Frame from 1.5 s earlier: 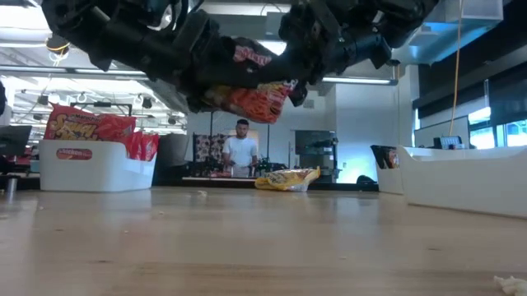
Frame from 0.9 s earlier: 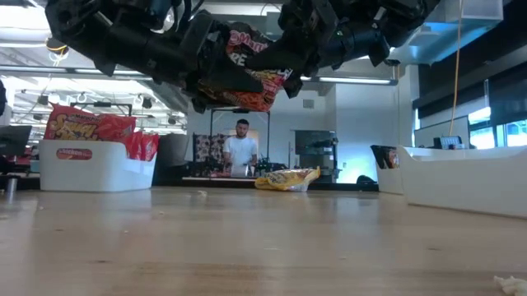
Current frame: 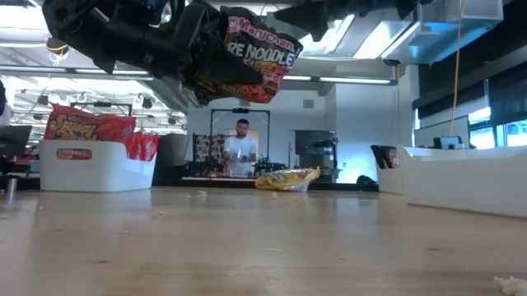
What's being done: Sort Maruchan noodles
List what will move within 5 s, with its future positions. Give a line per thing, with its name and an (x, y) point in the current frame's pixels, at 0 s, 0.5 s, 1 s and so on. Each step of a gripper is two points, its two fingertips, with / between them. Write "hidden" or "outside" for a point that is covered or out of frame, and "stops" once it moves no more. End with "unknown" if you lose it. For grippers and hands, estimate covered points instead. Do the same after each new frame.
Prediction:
black Maruchan Fire Noodles packet: (251, 56) (252, 55) (254, 55) (264, 53) (289, 50) (314, 47) (359, 57) (395, 90) (413, 136) (415, 155) (414, 162)
robot's left gripper: (261, 90)/(263, 81) (260, 92)/(262, 84) (260, 93)/(263, 84) (262, 87)/(265, 78) (261, 90)/(265, 80) (256, 93)/(260, 80) (251, 100)/(255, 89) stops
robot's right gripper: outside/(275, 13) (254, 21)/(249, 44) (260, 28)/(254, 48) (249, 49)/(244, 66) (246, 53)/(244, 60) (286, 35)/(283, 43) (358, 56)/(356, 61) (392, 89)/(391, 91) (415, 132)/(414, 132) (413, 156)/(411, 154) (413, 161)/(412, 158)

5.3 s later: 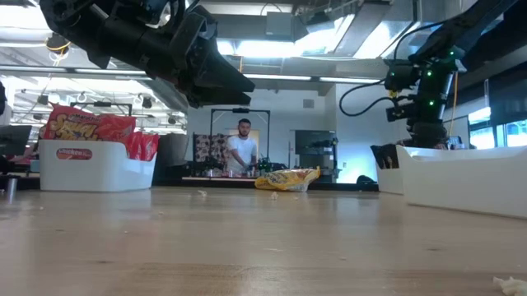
robot's left gripper: (251, 101)/(255, 90) (251, 101)/(255, 90) (251, 101)/(255, 90) (251, 101)/(255, 90) (251, 101)/(255, 90) (248, 102)/(248, 90) (152, 92)/(141, 70) (21, 55)/outside outside outside outside
robot's right gripper: (415, 162)/(414, 157) (411, 160)/(411, 153) (415, 160)/(414, 154) (410, 152)/(412, 146) (405, 137)/(408, 132) (334, 106)/(333, 113) (327, 85)/(316, 96) (312, 90)/(303, 99) (307, 92)/(299, 102) (303, 96)/(296, 105) (303, 96)/(295, 105)

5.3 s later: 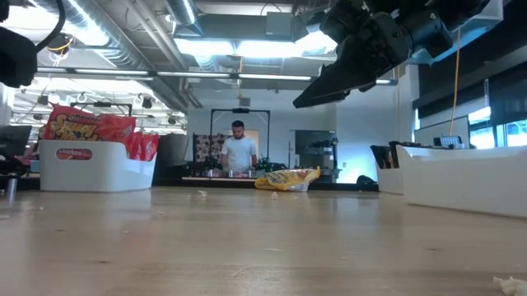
black Maruchan Fire Noodles packet: hidden hidden hidden hidden (45, 122) (91, 115) (136, 107) (181, 100) (214, 127) (265, 170) (295, 187)
yellow chicken ramen packet: hidden hidden hidden hidden (76, 187) (68, 186) (59, 184) (51, 182) stops
robot's left gripper: outside outside outside outside (100, 65)/(100, 65) (157, 34)/(157, 34) (198, 37)/(198, 37) (204, 35)/(204, 35) (244, 68)/(244, 68) (301, 102)/(302, 99) (248, 115)/(245, 111)
robot's right gripper: (303, 95)/(295, 105) (303, 96)/(295, 105) (303, 96)/(295, 105) (298, 88)/(291, 98) (302, 95)/(295, 104) (289, 127)/(281, 136) (234, 170)/(232, 172) (177, 175)/(177, 175) (317, 120)/(317, 120) (335, 133)/(332, 136) (305, 107)/(305, 112)

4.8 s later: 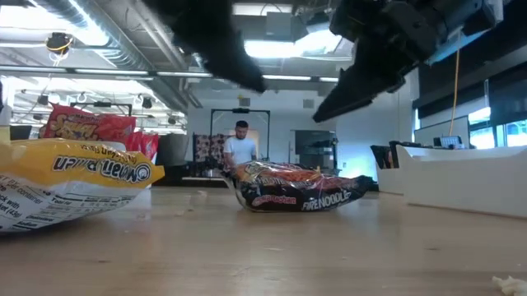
black Maruchan Fire Noodles packet: (295, 187) (295, 187) (292, 189) (292, 189) (295, 189) (294, 186) (290, 183) (287, 180) (333, 140) (386, 108) (419, 112)
robot's left gripper: (265, 91)/(262, 83) (286, 131)/(289, 128) (284, 194)/(286, 196) (280, 199)/(281, 201) (279, 200)/(280, 203) (276, 202)/(276, 206) (277, 193)/(278, 197) (267, 177)/(267, 180) (232, 131)/(229, 133) (227, 130)/(223, 131) (228, 128)/(225, 130)
robot's right gripper: (318, 113)/(314, 120) (291, 111)/(297, 115) (284, 119)/(287, 128) (270, 144)/(275, 161) (265, 169)/(269, 190) (283, 170)/(283, 196) (276, 168)/(275, 193) (280, 175)/(278, 181) (321, 133)/(318, 137) (381, 93)/(381, 93) (423, 100)/(422, 100)

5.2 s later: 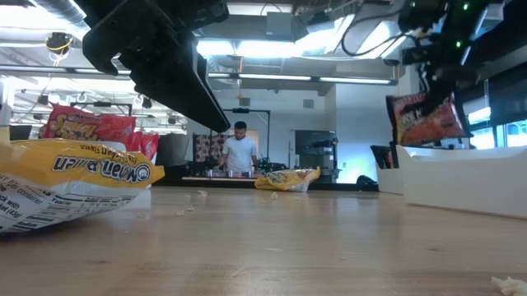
black Maruchan Fire Noodles packet: (427, 120) (430, 147) (428, 149) (428, 154) (429, 155) (433, 157) stops
white plastic bin: (482, 181) (482, 181) (482, 181) (482, 181) (482, 181) (482, 181) (482, 181) (482, 181) (482, 181) (481, 181) (472, 177)
robot's right gripper: (423, 113)/(423, 113) (426, 140)/(425, 140) (426, 142)/(425, 141) (431, 150)/(429, 149) (438, 149)/(432, 141) (431, 143)/(430, 139) (439, 134)/(439, 133) (443, 118)/(442, 120) (429, 120)/(419, 125) (424, 161)/(413, 161) (419, 171)/(419, 171)

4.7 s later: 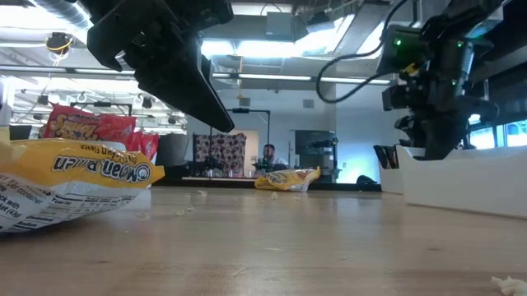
yellow chicken ramen packet: (51, 182) (51, 182) (51, 182) (51, 182) (51, 182) (64, 187) (149, 190) (219, 189) (232, 188) (245, 187) (267, 181)
white plastic bin: (481, 181) (466, 175) (461, 173) stops
robot's left gripper: (232, 129)/(229, 129) (232, 129)/(229, 129) (232, 129)/(229, 129) (232, 129)/(229, 129) (151, 101)/(138, 91) outside (134, 178)/(117, 177) (209, 162)/(212, 160) (192, 125)/(190, 118) (185, 202)/(181, 212) (234, 184)/(238, 189)
robot's right gripper: (425, 172)/(417, 171) (418, 169)/(417, 169) (413, 168)/(411, 168) (406, 135)/(400, 137) (333, 45)/(324, 79) (278, 67)/(282, 122) (261, 124)/(279, 175) (254, 152)/(276, 191) (251, 154)/(274, 194) (250, 153)/(273, 193) (245, 148)/(267, 188)

